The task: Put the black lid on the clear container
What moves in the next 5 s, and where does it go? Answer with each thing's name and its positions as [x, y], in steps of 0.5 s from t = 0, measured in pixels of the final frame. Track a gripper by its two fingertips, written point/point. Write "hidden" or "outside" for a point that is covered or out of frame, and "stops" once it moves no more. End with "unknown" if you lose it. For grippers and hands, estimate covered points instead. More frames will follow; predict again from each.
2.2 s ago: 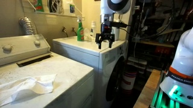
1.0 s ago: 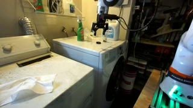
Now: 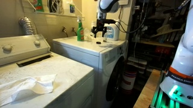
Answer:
black lid: [99, 43] [99, 43] [99, 43] [99, 43] [99, 42] [98, 41] [96, 41] [93, 40] [89, 40] [91, 41] [92, 42]
gripper: [103, 37]/[96, 38] [102, 39]/[95, 40] [100, 41]/[94, 42] [100, 42]/[93, 43] [100, 42]/[93, 44] [99, 43]/[94, 44] [96, 43]/[96, 43] [92, 42]/[92, 42] [89, 43]/[88, 42] [92, 45]/[89, 43] [93, 45]/[89, 44]

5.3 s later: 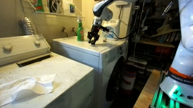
black lid: [93, 42] [96, 42] [99, 42] [99, 43] [99, 43] [99, 43] [99, 43] [99, 43] [99, 40] [100, 32] [102, 32]
gripper: [94, 44]/[90, 43] [99, 44]/[93, 45] [102, 43]/[96, 45] [105, 43]/[99, 46] [103, 41]/[97, 44] [101, 41]/[95, 43] [101, 42]/[95, 44] [101, 42]/[96, 44] [100, 41]/[96, 42] [103, 31]/[98, 31] [106, 29]/[102, 29]

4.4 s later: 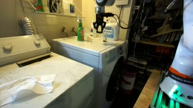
black lid: [100, 32] [102, 32] [104, 32] stops
gripper: [102, 32]/[98, 33] [106, 29]/[102, 29] [107, 30]/[103, 31] [108, 32]/[104, 32] [108, 32]/[104, 32] [108, 32]/[103, 32] [107, 33]/[103, 33] [108, 33]/[102, 33] [108, 31]/[100, 31] [104, 29]/[97, 30] [106, 26]/[100, 27]

